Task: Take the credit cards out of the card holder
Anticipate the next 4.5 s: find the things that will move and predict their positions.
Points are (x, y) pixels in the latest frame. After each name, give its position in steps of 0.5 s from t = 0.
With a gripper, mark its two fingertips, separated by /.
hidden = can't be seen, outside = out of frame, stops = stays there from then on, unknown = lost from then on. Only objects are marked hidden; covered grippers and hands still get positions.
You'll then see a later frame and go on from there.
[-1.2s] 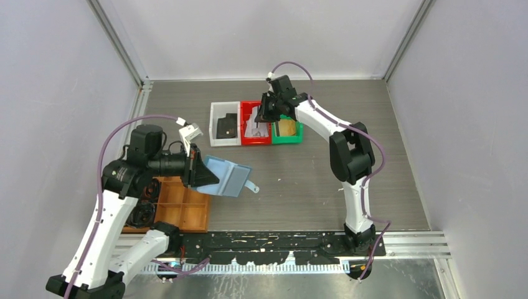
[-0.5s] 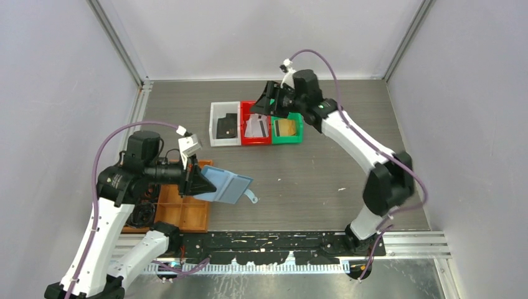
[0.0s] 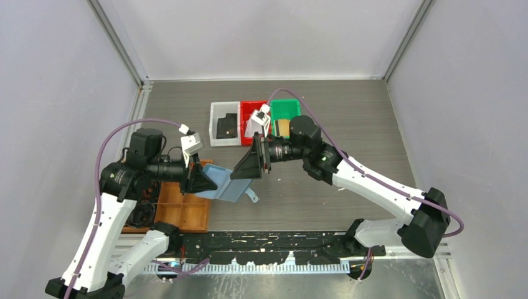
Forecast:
blue card holder: (225, 184) (226, 186) (237, 189) (255, 191) stops
robot's left gripper: (217, 184)/(217, 185) (220, 179)/(220, 181) (228, 182)/(229, 189) (236, 196)/(235, 202) (206, 142)/(222, 158) (172, 146)/(193, 148) (174, 149)/(195, 148) (173, 146)/(195, 146) stops
robot's right gripper: (231, 174)/(235, 167) (231, 184)/(236, 179) (245, 183)/(246, 183) (263, 186)/(273, 189) (296, 156)/(319, 162) (356, 147)/(376, 165) (369, 157)/(386, 175) (356, 144)/(376, 158) (347, 142)/(368, 151) (346, 142)/(367, 151)

